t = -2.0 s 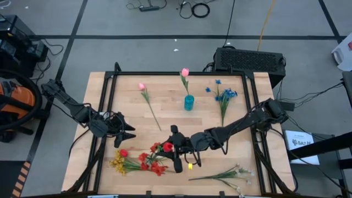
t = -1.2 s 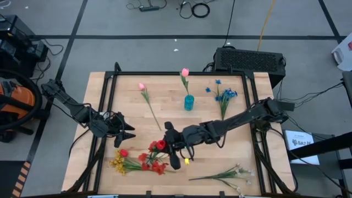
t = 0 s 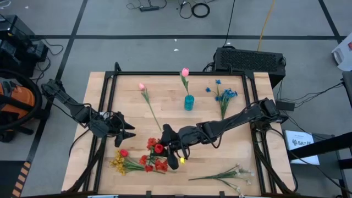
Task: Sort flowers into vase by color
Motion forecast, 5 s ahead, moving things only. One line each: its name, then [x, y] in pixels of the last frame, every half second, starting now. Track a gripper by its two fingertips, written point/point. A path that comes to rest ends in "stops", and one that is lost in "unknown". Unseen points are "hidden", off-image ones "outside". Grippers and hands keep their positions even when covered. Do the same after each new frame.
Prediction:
robot's left gripper: [135, 129]/[136, 135] [135, 129]/[136, 135] [135, 129]/[136, 135] [134, 129]/[135, 135] [135, 129]/[135, 135] [135, 128]/[136, 134] [135, 128]/[136, 134] [135, 127]/[137, 133] [135, 132]/[138, 135] [134, 134]/[140, 136] [128, 153]/[136, 153]
robot's right gripper: [151, 154]/[151, 149] [157, 153]/[156, 146] [160, 151]/[159, 143] [168, 144]/[168, 136] [198, 123]/[203, 120] [207, 139]/[213, 135] [208, 152]/[215, 151] [209, 151]/[215, 151] [210, 144]/[215, 144] [219, 128]/[223, 127] [223, 119]/[227, 117]

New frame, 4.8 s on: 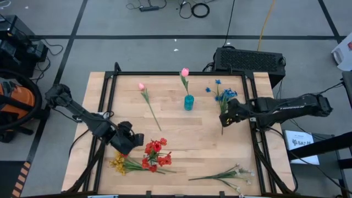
yellow flower bunch: [134, 164] [134, 164] [134, 164] [134, 164] [124, 159] [117, 138] [122, 131] [128, 130] stops
robot's left gripper: [134, 144]/[141, 144] [128, 155]/[134, 159] [135, 161]/[135, 168] [135, 164]/[134, 167] [125, 156]/[125, 156] [119, 141]/[119, 141] [123, 125]/[121, 126] [123, 123]/[120, 124] [118, 119]/[117, 122] [118, 119]/[120, 121] [115, 126]/[122, 129]
robot's right gripper: [223, 120]/[227, 119] [223, 118]/[227, 116] [223, 118]/[227, 115] [221, 117]/[224, 115] [220, 116]/[223, 114] [219, 115]/[222, 114] [216, 112]/[220, 112] stops

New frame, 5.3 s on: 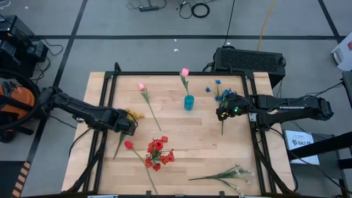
yellow flower bunch: [128, 130] [127, 130] [126, 126] [129, 101] [151, 72] [169, 67] [171, 74] [169, 83] [166, 86] [170, 83] [175, 82]
robot's left gripper: [120, 128]/[127, 130] [123, 129]/[130, 130] [126, 127]/[126, 127] [128, 97]/[129, 97] [150, 73]/[150, 73] [169, 69]/[169, 69] [181, 77]/[181, 77] [172, 88]/[172, 89] [173, 91]/[173, 91] [177, 85]/[177, 86] [184, 85]/[184, 86]

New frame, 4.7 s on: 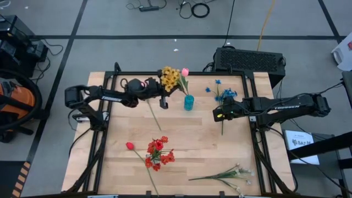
yellow flower bunch: [173, 81] [177, 83] [181, 85] [184, 89] [186, 91] stops
robot's left gripper: [180, 85]/[180, 85] [185, 87]/[185, 88] [187, 89]/[187, 91] [190, 88]/[191, 94] [187, 89]/[188, 96] [179, 91]/[180, 97] [170, 90]/[171, 96] [158, 96]/[159, 101] [152, 103]/[153, 107] stops
robot's right gripper: [215, 116]/[219, 116] [215, 116]/[219, 116] [215, 116]/[219, 116] [215, 116]/[219, 116] [215, 116]/[219, 116] [215, 116]/[219, 116] [213, 115]/[217, 115] [213, 114]/[217, 113] [214, 113]/[218, 112] [219, 106]/[225, 105] [221, 113]/[228, 112]

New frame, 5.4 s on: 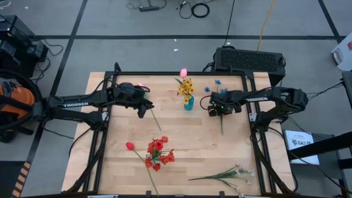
red flower bunch: [159, 153] [159, 153] [159, 153] [159, 153] [159, 153] [159, 153] [160, 153] [160, 151] [160, 150] [159, 148] [158, 146]
blue flower bunch: [222, 103] [220, 109] [214, 122] [206, 142] [185, 162] [157, 167] [133, 164] [127, 162] [128, 161] [130, 159] [131, 158]
open red tulip: [157, 151] [157, 151] [157, 151] [157, 151] [157, 151] [157, 151] [156, 150] [154, 149] [154, 147] [154, 145] [153, 143]
robot's left gripper: [153, 103]/[154, 106] [153, 106]/[154, 109] [154, 113]/[154, 116] [144, 122]/[145, 126] [143, 124]/[143, 128] [137, 125]/[137, 129] stops
robot's right gripper: [220, 114]/[222, 113] [219, 117]/[220, 117] [212, 131]/[212, 131] [205, 157]/[205, 157] [175, 172]/[175, 172] [141, 167]/[141, 167] [136, 163]/[136, 163] [135, 162]/[135, 162] [136, 158]/[136, 158] [139, 157]/[139, 157] [139, 159]/[140, 157]

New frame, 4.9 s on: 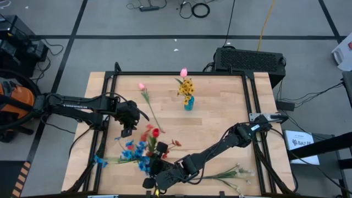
red flower bunch: [158, 146] [154, 146] [150, 147] [146, 147] [145, 147] stops
blue flower bunch: [131, 157] [130, 159] [129, 162] [129, 164] [126, 164] [126, 161] stops
open red tulip: [153, 143] [150, 143] [146, 144] [142, 144] [142, 146] stops
robot's right gripper: [139, 158]/[140, 156] [140, 164]/[142, 160] [139, 166]/[140, 160] [140, 165]/[141, 159] [140, 170]/[141, 164] [141, 175]/[142, 169] [144, 177]/[145, 171] [156, 168]/[158, 162] [189, 152]/[193, 152] [194, 168]/[200, 169] [201, 180]/[208, 182]

